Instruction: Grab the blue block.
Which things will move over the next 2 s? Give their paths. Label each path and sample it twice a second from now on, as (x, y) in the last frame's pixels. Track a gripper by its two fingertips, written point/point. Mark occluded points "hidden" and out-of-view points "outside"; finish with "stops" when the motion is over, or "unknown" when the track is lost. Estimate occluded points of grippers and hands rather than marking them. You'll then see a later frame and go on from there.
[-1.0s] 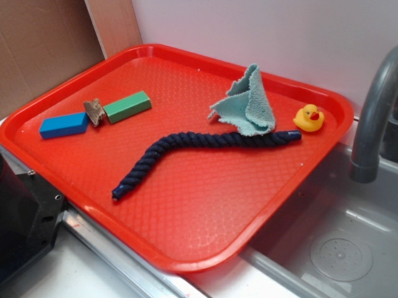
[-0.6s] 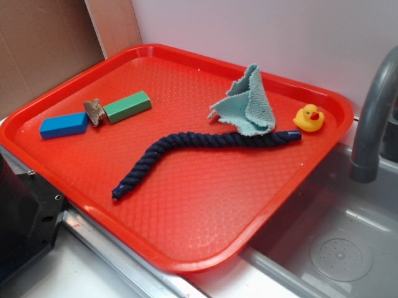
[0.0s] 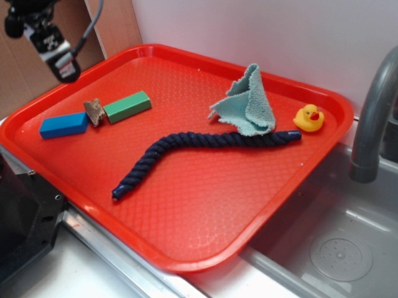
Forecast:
blue block: (64, 125) (64, 125) (64, 125) (63, 126) (55, 117)
robot's right gripper: (61, 53)/(76, 69) (55, 77)/(65, 94) (66, 97)/(74, 118) (82, 115)/(86, 139) (72, 101)/(77, 122)

